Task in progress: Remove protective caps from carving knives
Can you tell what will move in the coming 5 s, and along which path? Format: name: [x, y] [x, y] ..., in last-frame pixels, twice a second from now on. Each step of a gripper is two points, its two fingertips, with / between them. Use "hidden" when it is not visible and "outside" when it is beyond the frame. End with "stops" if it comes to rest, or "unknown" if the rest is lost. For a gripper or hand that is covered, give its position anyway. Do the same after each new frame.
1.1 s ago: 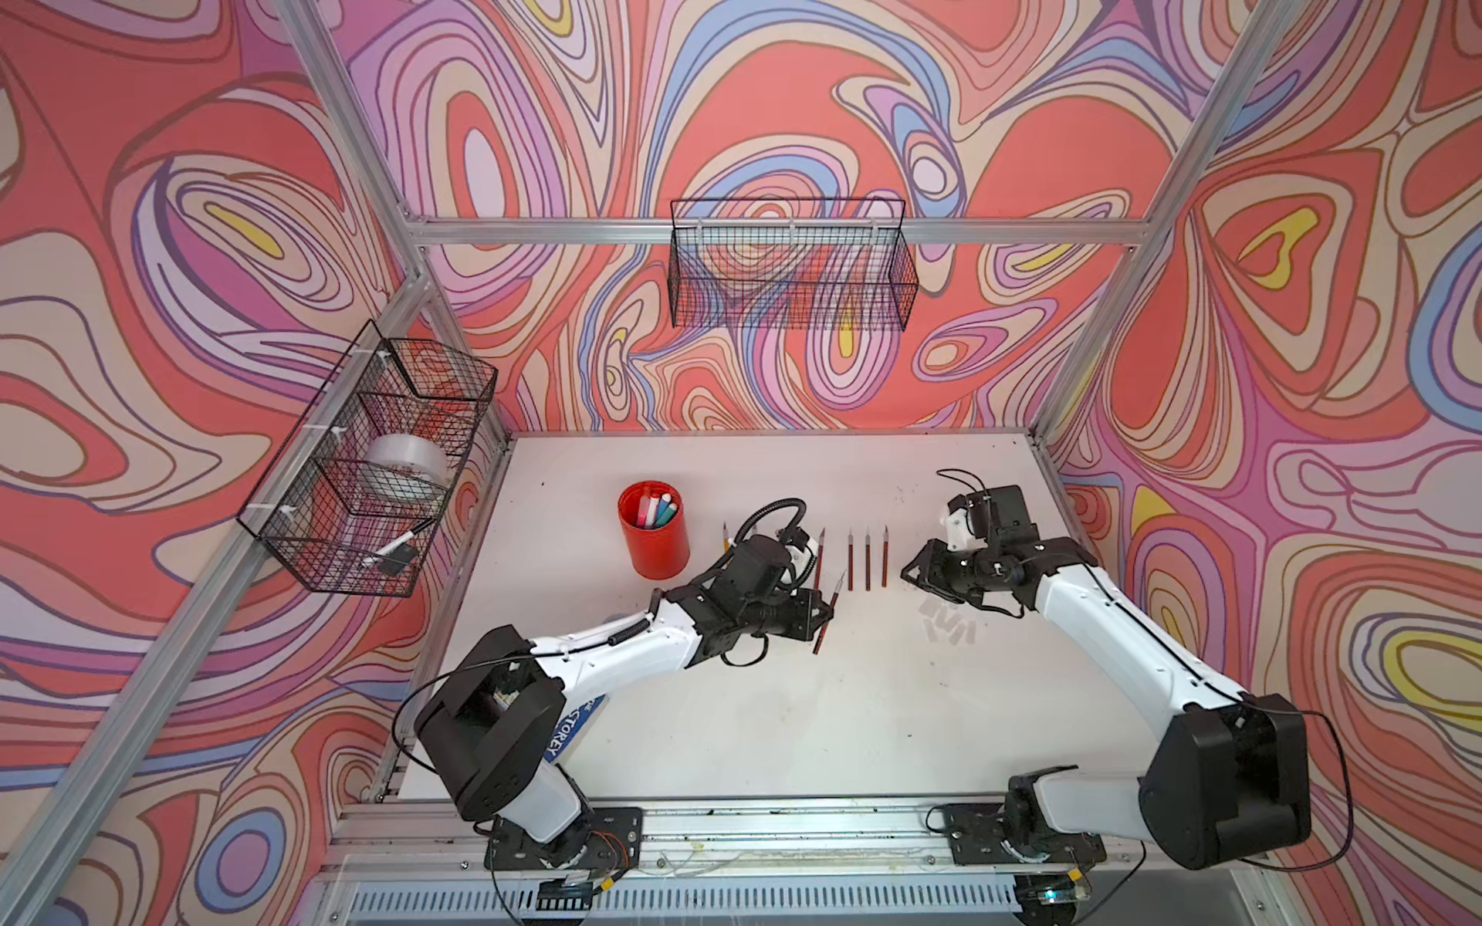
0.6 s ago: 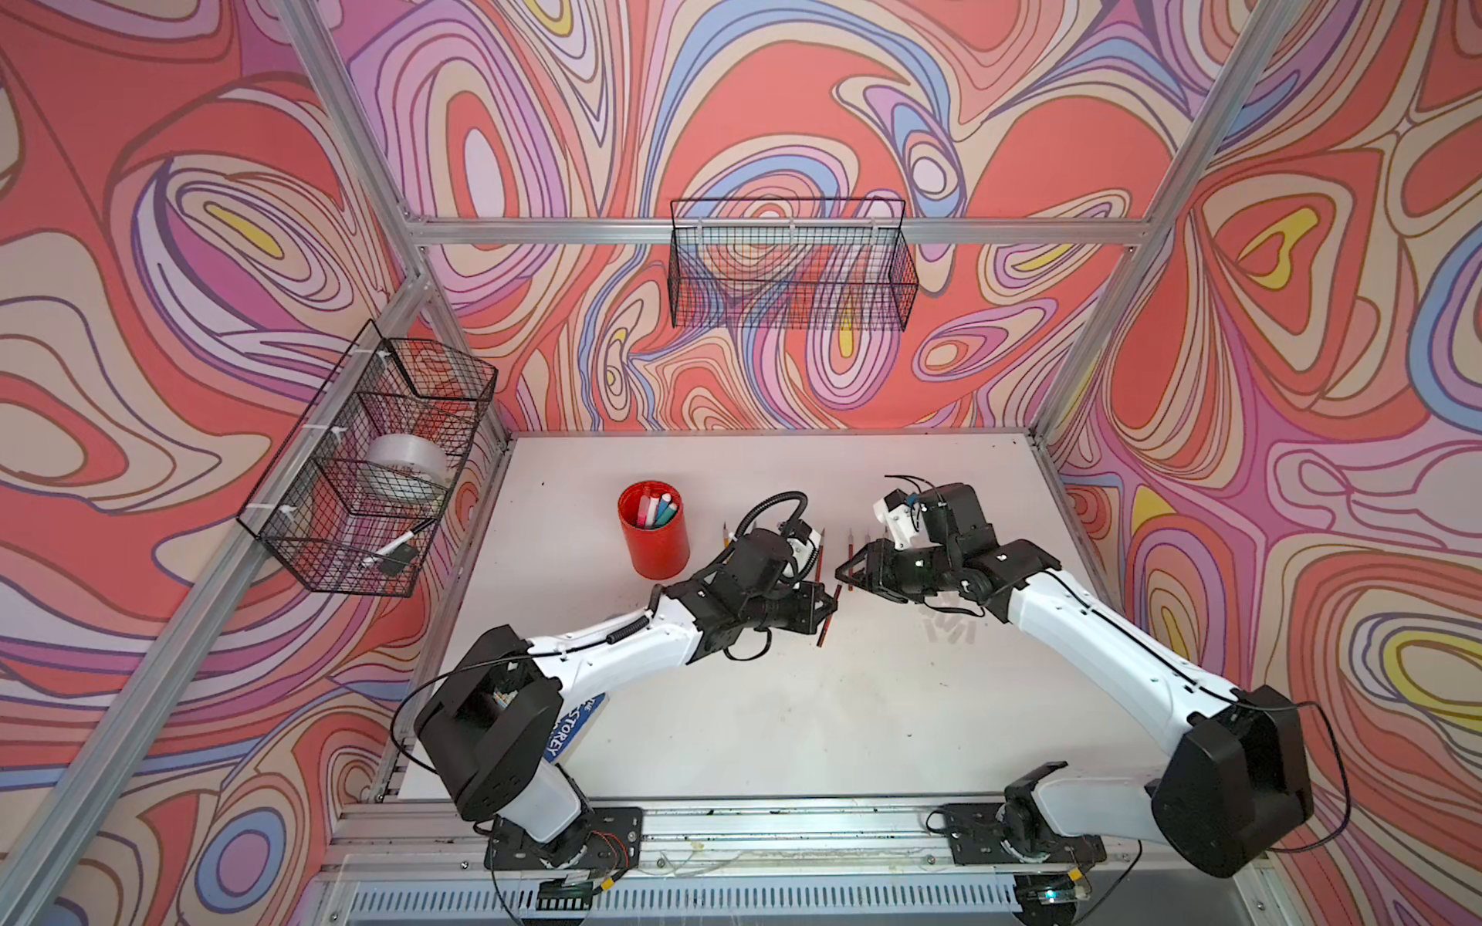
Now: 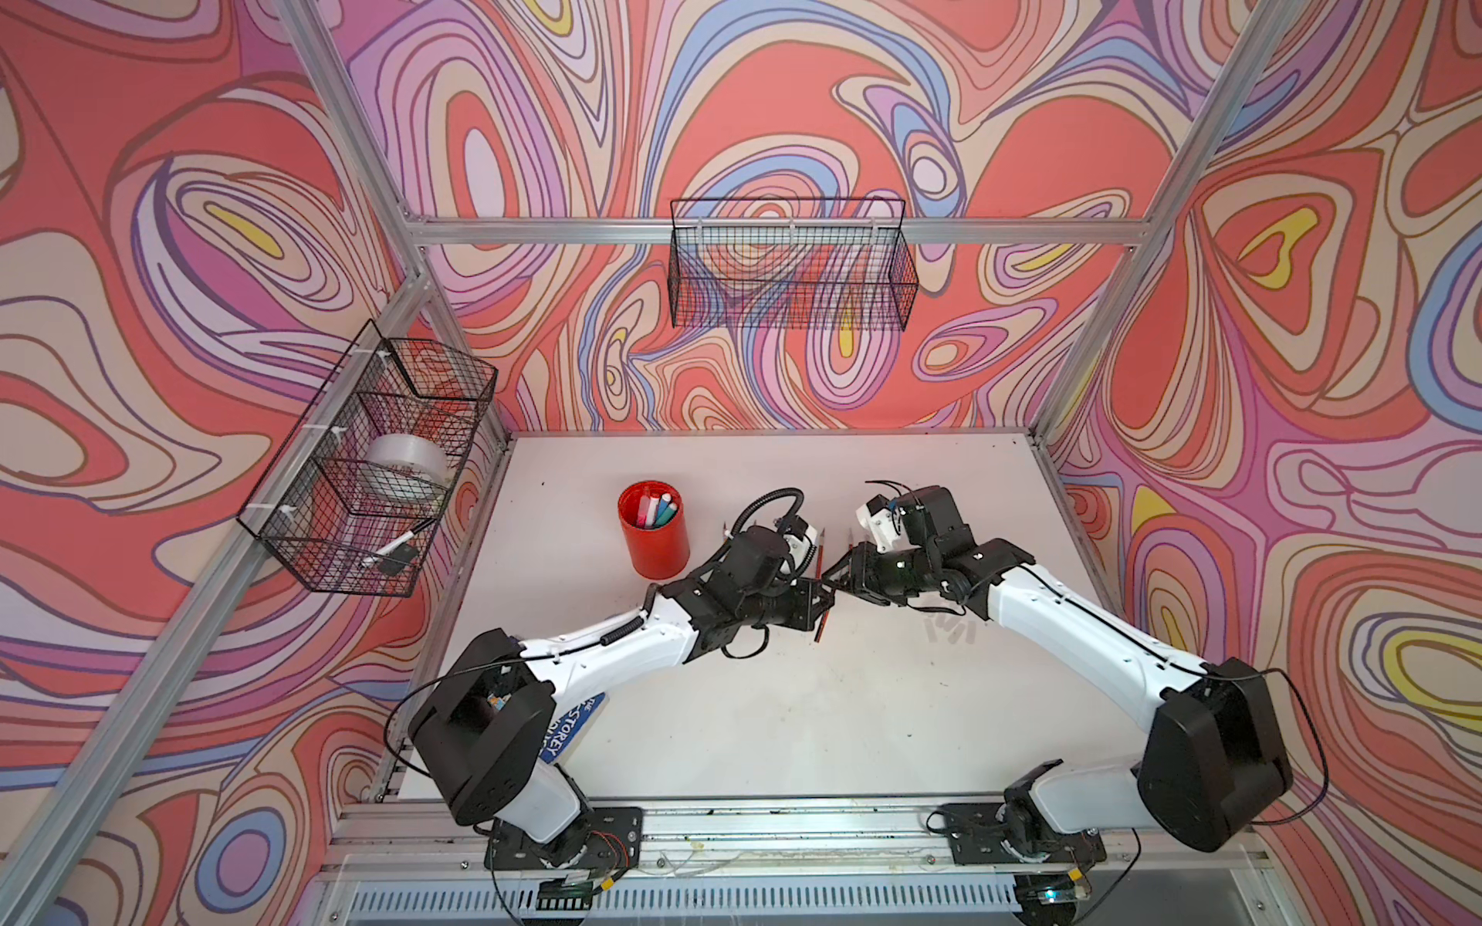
red-handled carving knife: [827, 609] [824, 607] [829, 597] [861, 569] [875, 564] [889, 559] [903, 553] stops
robot's left gripper: [830, 601]/[832, 601] [828, 597]/[830, 597] [801, 587]/[846, 595] [756, 580]/[809, 588] [729, 579]/[783, 586] [716, 582]/[770, 586] stops
robot's right gripper: [822, 579]/[834, 585] [822, 582]/[824, 583] [826, 575]/[829, 576] [863, 545]/[866, 546] [888, 533]/[891, 533] [890, 530]/[893, 531] [902, 537]/[905, 538] [907, 545]/[910, 545] stops

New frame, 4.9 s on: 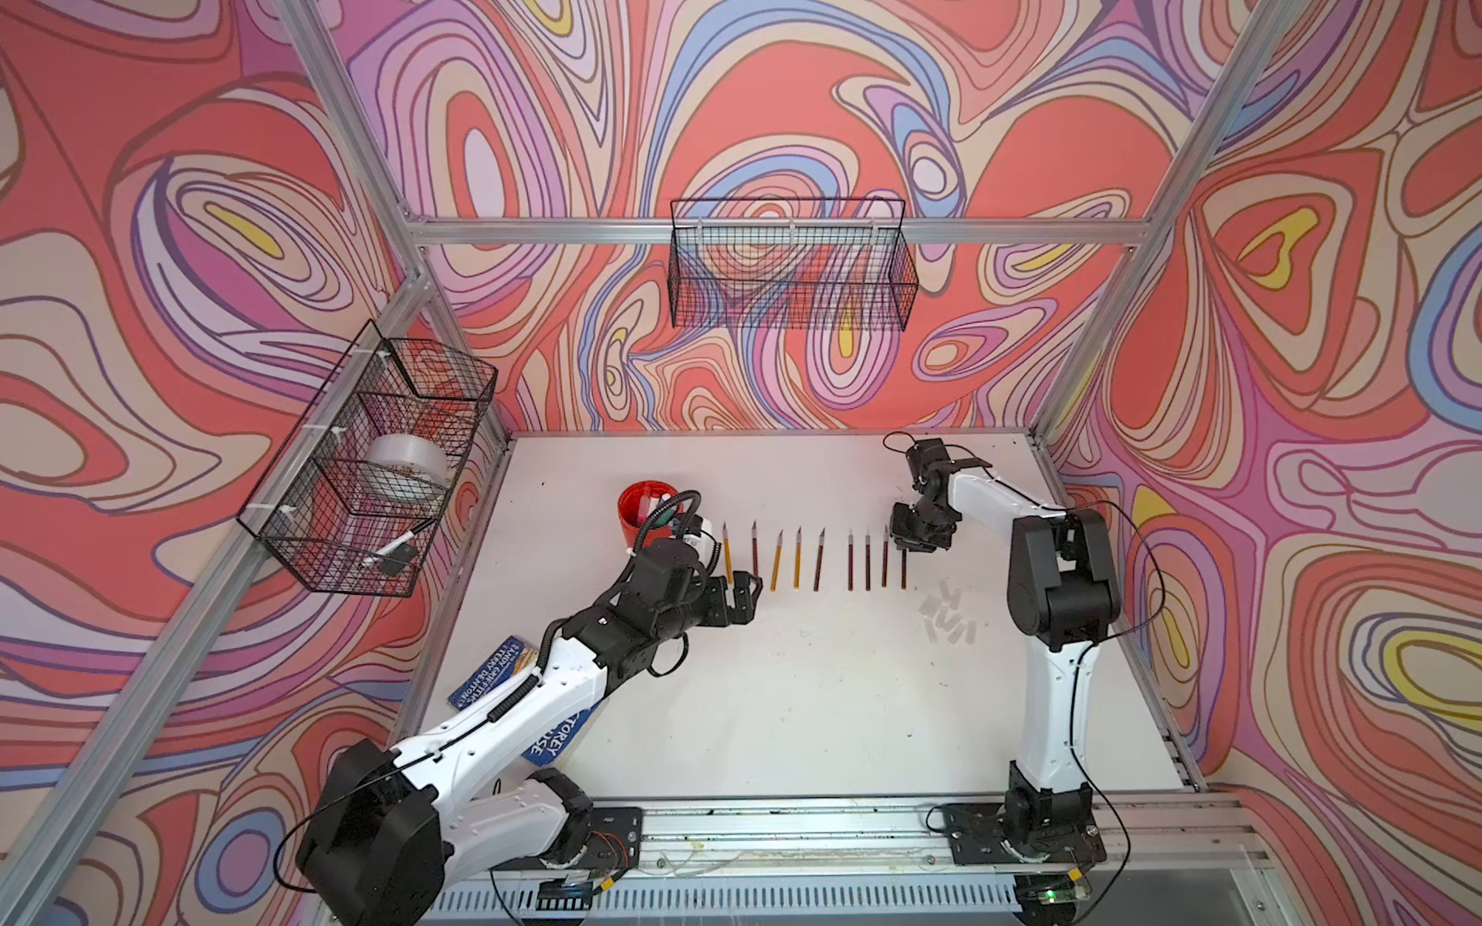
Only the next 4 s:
robot's left gripper: [707, 583]/[760, 582] [706, 585]/[758, 584] [682, 576]/[738, 574] [612, 547]/[678, 538] [572, 551]/[640, 538] [572, 565]/[636, 565] [555, 576]/[613, 571] [576, 569]/[631, 570] [568, 559]/[624, 557]
robot's right gripper: [899, 547]/[910, 550] [899, 552]/[912, 555] [914, 529]/[932, 534] [926, 481]/[982, 495] [930, 492]/[984, 491] [939, 489]/[998, 490] [935, 513]/[994, 513] [939, 547]/[996, 553] [932, 541]/[987, 544]

